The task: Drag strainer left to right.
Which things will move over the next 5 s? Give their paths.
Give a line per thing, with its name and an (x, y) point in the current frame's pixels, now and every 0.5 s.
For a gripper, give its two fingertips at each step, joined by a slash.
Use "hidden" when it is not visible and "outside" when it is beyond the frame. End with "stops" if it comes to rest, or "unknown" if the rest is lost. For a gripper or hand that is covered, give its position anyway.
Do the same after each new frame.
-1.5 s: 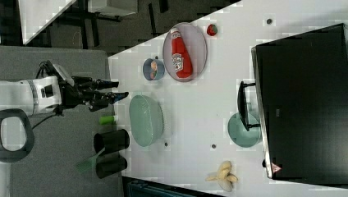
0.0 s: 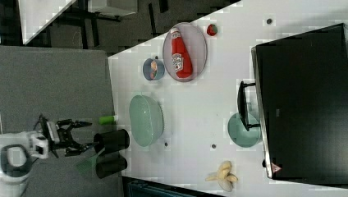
green oval strainer: (146, 120) (146, 120) (147, 120) (148, 119) (152, 118) (160, 118) (167, 117) (178, 116) (191, 115) (198, 115) (201, 115)
robot gripper: (92, 124)/(96, 144) (115, 122)/(120, 142) (131, 115)/(134, 136) (146, 109)/(148, 131) (157, 106)/(158, 129) (165, 106)/(167, 129) (172, 105)/(175, 129) (185, 104)/(187, 129) (199, 102)/(203, 128) (205, 99)/(211, 126) (204, 101)/(209, 125)

